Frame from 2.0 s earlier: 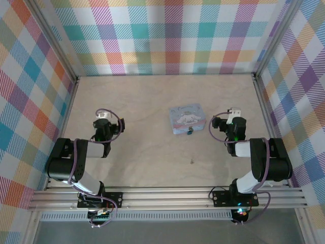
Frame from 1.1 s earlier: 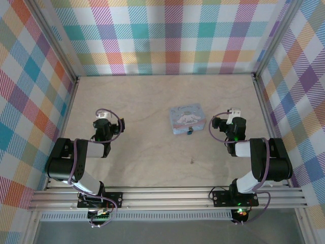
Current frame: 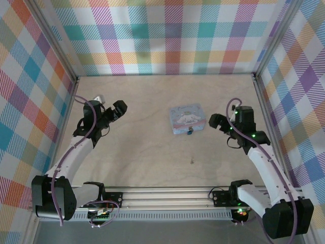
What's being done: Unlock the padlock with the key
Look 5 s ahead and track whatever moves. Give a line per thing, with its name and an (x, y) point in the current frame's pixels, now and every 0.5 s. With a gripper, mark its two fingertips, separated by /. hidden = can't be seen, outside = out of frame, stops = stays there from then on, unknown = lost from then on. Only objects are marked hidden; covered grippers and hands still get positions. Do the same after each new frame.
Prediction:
small metal key: (192, 162) (192, 162) (192, 162) hidden hidden hidden hidden (175, 134) (171, 130) (169, 128) (170, 127)
robot's left gripper: (112, 114)/(124, 105) (128, 121)/(140, 112) (128, 121)/(140, 113) (128, 120)/(140, 112) (128, 121)/(140, 113) (128, 121)/(140, 112) (143, 111)/(151, 107) (165, 116)/(168, 120) (172, 124)/(173, 128) (173, 126)/(173, 127) (173, 125)/(173, 125)
robot's right gripper: (213, 119)/(229, 126) (190, 151)/(202, 152) (189, 161)/(197, 161) (190, 162)/(196, 162) (190, 163)/(193, 163) (192, 162)/(193, 162) (184, 145)/(184, 145) (175, 137)/(175, 137) (172, 132)/(172, 132) (170, 130)/(170, 130) (171, 130)/(174, 127)

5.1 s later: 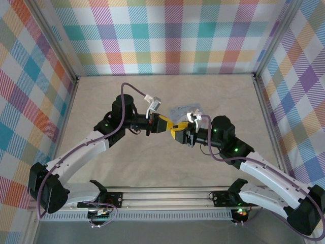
light blue cartoon tin box: (187, 119) (187, 119) (187, 119) (187, 119) (187, 119) (187, 119) (187, 119) (185, 121) (178, 125) (175, 126) (175, 126)
small teal padlock: hidden hidden hidden hidden hidden (190, 132) (189, 132) (186, 134) (174, 138) (169, 139) (169, 138)
small metal key: (170, 127) (170, 127) (170, 127) (172, 128) (179, 131) hidden hidden hidden hidden hidden (194, 136)
robot's left gripper: (173, 125)/(173, 125) (173, 124)/(173, 124) (173, 123)/(173, 123) (173, 123)/(174, 124) (171, 109)/(179, 115) (188, 111)/(198, 115) (201, 116)/(211, 120) (197, 122)/(205, 127) (185, 130)/(194, 135) (178, 129)/(188, 134) (160, 122)/(170, 124)
robot's right gripper: (171, 131)/(174, 127) (170, 131)/(171, 129) (171, 130)/(171, 129) (174, 129)/(174, 129) (191, 132)/(191, 132) (216, 140)/(216, 140) (220, 145)/(220, 145) (220, 145)/(220, 145) (216, 143)/(216, 143) (210, 140)/(210, 140) (196, 139)/(196, 139)

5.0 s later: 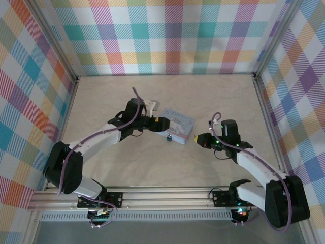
small metal key: (194, 136) (182, 125) (181, 125) (181, 125) (181, 125) (181, 125) (181, 125) (181, 125) (181, 125) (185, 125) (182, 142)
robot's left gripper: (160, 122)/(170, 124) (155, 134)/(165, 136) (159, 138)/(170, 142) (164, 138)/(173, 142) (164, 139)/(173, 142) (166, 139)/(172, 141) (168, 140)/(173, 142) (168, 139)/(173, 141) (169, 140)/(173, 140) (173, 138)/(177, 138) (173, 136)/(176, 135)
robot's right gripper: (196, 139)/(196, 139) (184, 127)/(184, 127) (182, 126)/(183, 126) (182, 126)/(182, 126) (182, 126)/(182, 126) (182, 126)/(182, 126) (182, 126)/(182, 126) (182, 126)/(182, 126) (182, 126)/(182, 126) (187, 125)/(187, 125) (184, 146)/(184, 146)

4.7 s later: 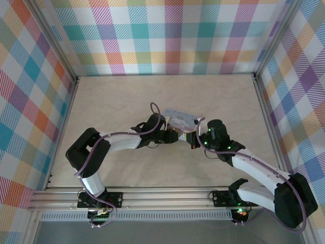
small metal key: (183, 134) (181, 147) (179, 144) (179, 143) (178, 141) (178, 140) (177, 139) (176, 138) (175, 137) stops
robot's right gripper: (185, 135)/(186, 135) (183, 147)/(183, 147) (181, 144)/(181, 144) (180, 143)/(180, 143) (179, 142)/(179, 142) (179, 142)/(179, 141) (178, 140)/(179, 140) (178, 139)/(178, 139) (177, 138)/(178, 138) stops

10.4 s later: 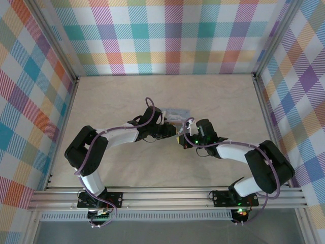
robot's right gripper: (178, 139)/(178, 139) (179, 138)/(179, 138) (180, 135)/(180, 135) (182, 137)/(182, 137) (184, 135)/(184, 135) (182, 135)/(183, 135) stops

